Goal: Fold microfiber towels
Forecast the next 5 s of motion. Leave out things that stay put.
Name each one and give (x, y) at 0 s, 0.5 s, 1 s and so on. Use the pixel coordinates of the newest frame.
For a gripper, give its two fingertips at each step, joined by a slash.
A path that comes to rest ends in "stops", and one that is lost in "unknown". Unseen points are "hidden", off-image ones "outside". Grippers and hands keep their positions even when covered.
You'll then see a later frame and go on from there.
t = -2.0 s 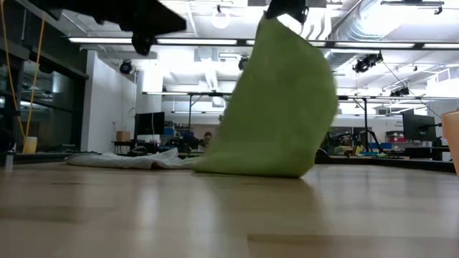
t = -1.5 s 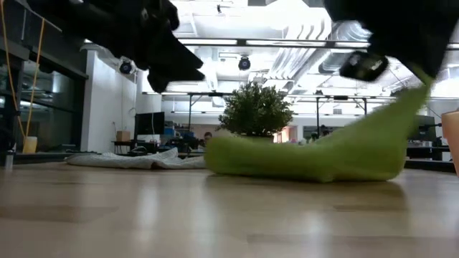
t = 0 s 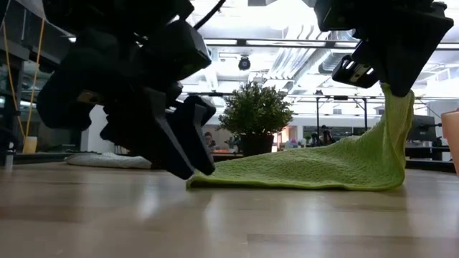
green microfiber towel: (323, 161) (323, 160) (308, 151) (257, 114) (235, 91) (239, 89) (239, 87) (238, 97) (236, 110) (238, 123) (243, 136)
robot's left gripper: (214, 176)/(195, 182) (205, 183)/(194, 189) (187, 178)/(187, 178) (183, 27)/(183, 27) (179, 25)/(179, 25) (158, 20)/(158, 20) (167, 20)/(167, 20) (163, 8)/(163, 8) (131, 62)/(131, 62) (67, 87)/(67, 87) (134, 93)/(134, 93)
robot's right gripper: (395, 99)/(395, 99) (392, 97)/(392, 97) (391, 92)/(391, 92) (316, 44)/(316, 44) (308, 43)/(308, 43) (310, 24)/(310, 24) (310, 18)/(310, 18) (311, 10)/(311, 10) (338, 46)/(338, 46) (390, 59)/(390, 59) (356, 80)/(356, 80)

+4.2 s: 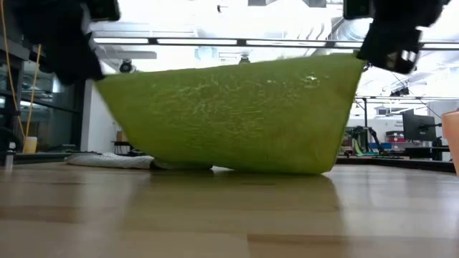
green microfiber towel: (235, 115) (240, 128) (245, 141) (247, 150) (232, 130) (226, 132) (227, 149) (228, 161) (228, 166) (228, 171) (228, 172)
robot's left gripper: (105, 85)/(105, 85) (75, 80)/(75, 80) (146, 115)/(146, 115) (155, 135)/(155, 135) (108, 91)/(108, 91) (60, 68)/(60, 68) (132, 118)/(132, 118) (145, 141)/(145, 141) (147, 146)/(147, 146) (149, 144)/(151, 144) (163, 104)/(166, 98)
robot's right gripper: (360, 61)/(360, 61) (392, 56)/(392, 56) (342, 97)/(342, 97) (341, 116)/(341, 116) (358, 98)/(358, 98) (412, 65)/(412, 65) (358, 134)/(358, 134) (331, 145)/(331, 145) (326, 145)/(326, 145) (323, 144)/(326, 145) (323, 126)/(332, 130)

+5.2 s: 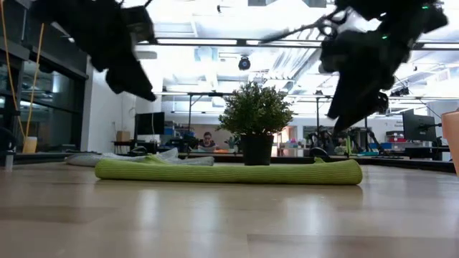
green microfiber towel: (228, 172) (229, 172) (229, 172) (230, 172) (231, 172) (232, 171) (233, 166) (235, 160) (236, 154) (237, 157) (231, 162)
orange plastic tub: (453, 140) (453, 140) (453, 140) (452, 142) (450, 145) (448, 149) stops
robot's left gripper: (155, 101)/(153, 93) (136, 157)/(117, 161) (133, 185)/(118, 192) (132, 186)/(129, 187) (130, 187)/(130, 187) (138, 183)/(137, 183) (140, 177)/(140, 177) (130, 150)/(130, 150) (147, 135)/(147, 135) (142, 155)/(142, 155) (141, 159)/(141, 158)
robot's right gripper: (329, 118)/(335, 129) (309, 107)/(307, 120) (340, 123)/(319, 130) (338, 160)/(314, 159) (353, 183)/(330, 179) (329, 181)/(328, 181) (329, 160)/(329, 160) (349, 139)/(349, 139) (335, 139)/(335, 139) (326, 145)/(326, 145) (322, 145)/(327, 151)

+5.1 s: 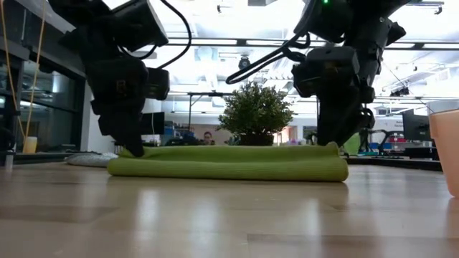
green microfiber towel: (229, 163) (228, 166) (228, 166) (229, 166) (231, 166) (232, 166) (232, 166) (234, 167) (274, 167) (289, 166) (289, 160)
robot's left gripper: (142, 159)/(143, 157) (158, 136)/(161, 130) (159, 128)/(149, 124) (157, 157)/(149, 160) (164, 157)/(157, 161) (151, 147)/(142, 149) (150, 145)/(142, 145) (150, 145)/(144, 144) (166, 133)/(163, 128) (201, 128)/(201, 126) (205, 175)/(205, 175)
robot's right gripper: (320, 145)/(326, 152) (311, 132)/(317, 142) (322, 114)/(317, 125) (314, 138)/(311, 141) (305, 137)/(304, 139) (329, 130)/(344, 143) (314, 148)/(346, 163) (307, 172)/(341, 185) (350, 180)/(351, 180) (356, 164)/(356, 164) (354, 152)/(354, 152)

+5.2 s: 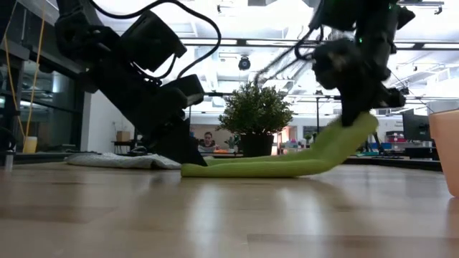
green microfiber towel: (293, 156) (262, 136) (252, 146) (244, 151) (242, 151) (239, 152) (237, 156) (235, 159) stops
robot's left gripper: (205, 177)/(205, 177) (204, 178)/(204, 178) (207, 160)/(207, 160) (178, 162)/(178, 162) (187, 172)/(187, 172) (189, 170)/(189, 170) (191, 169)/(191, 169) (186, 146)/(186, 146) (194, 115)/(191, 114) (204, 143)/(188, 155) (207, 150)/(195, 166)
robot's right gripper: (346, 129)/(346, 129) (279, 79)/(279, 79) (253, 118)/(253, 118) (249, 119)/(249, 119) (248, 118)/(248, 118) (239, 107)/(243, 113) (202, 83)/(211, 104) (239, 71)/(247, 90) (283, 93)/(289, 107) (290, 94)/(295, 107) (289, 95)/(295, 107)

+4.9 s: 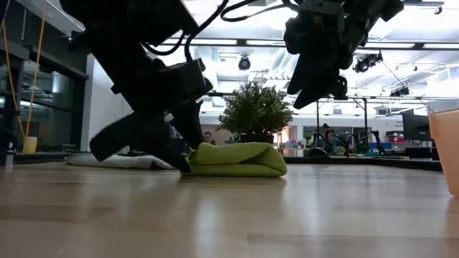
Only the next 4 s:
green microfiber towel: (235, 160) (234, 159) (234, 159) (233, 159) (233, 158) (230, 157) (227, 156) (220, 158) (219, 158)
robot's left gripper: (206, 154)/(193, 170) (208, 135)/(195, 152) (212, 139)/(197, 155) (214, 141)/(200, 156) (212, 144)/(212, 145) (229, 115)/(229, 115) (205, 134)/(205, 134) (189, 148)/(188, 149) (181, 126)/(168, 131)

